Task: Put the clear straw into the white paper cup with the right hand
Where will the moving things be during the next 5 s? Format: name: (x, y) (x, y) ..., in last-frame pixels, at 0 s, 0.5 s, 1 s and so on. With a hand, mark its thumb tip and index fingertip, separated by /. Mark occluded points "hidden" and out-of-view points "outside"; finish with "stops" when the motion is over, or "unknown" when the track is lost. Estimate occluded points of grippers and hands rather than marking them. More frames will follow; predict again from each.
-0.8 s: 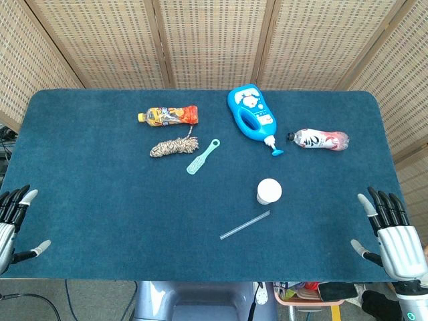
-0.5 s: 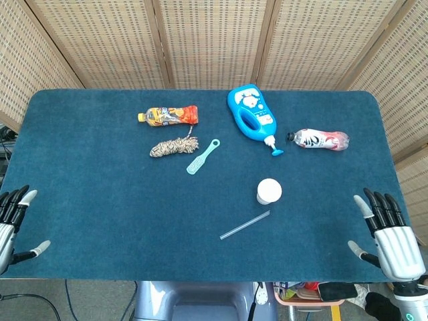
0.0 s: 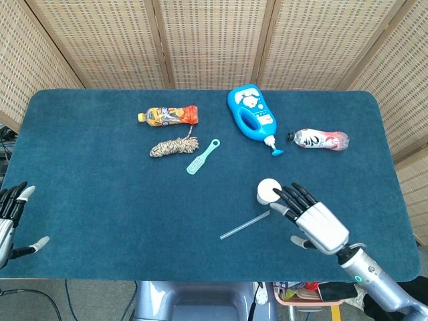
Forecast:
clear straw: (245, 225) (245, 225) (245, 225) (245, 225) (246, 226) (249, 228) (248, 231) (246, 226) (253, 191) (257, 178) (258, 179)
right robot hand: (292, 237)/(270, 205) (254, 238)/(241, 221) (246, 237)/(234, 224) (240, 236)/(230, 226) (240, 234)/(233, 227) (240, 235)/(236, 230) (238, 237)/(235, 232) (234, 231)/(234, 226) (242, 190)/(243, 185) (248, 174)/(250, 171) (251, 175)/(252, 172)

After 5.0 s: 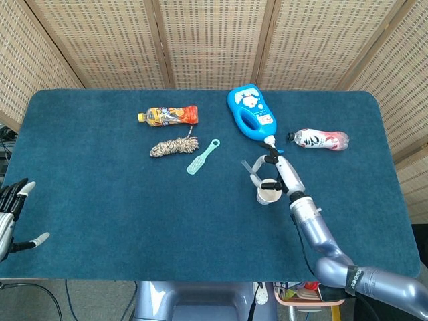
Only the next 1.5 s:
clear straw: (258, 179) (258, 180) (259, 187) (259, 189)
right robot hand: (251, 175)/(252, 172) (251, 177)/(252, 174) (249, 185)/(252, 176) (249, 189)/(251, 168)

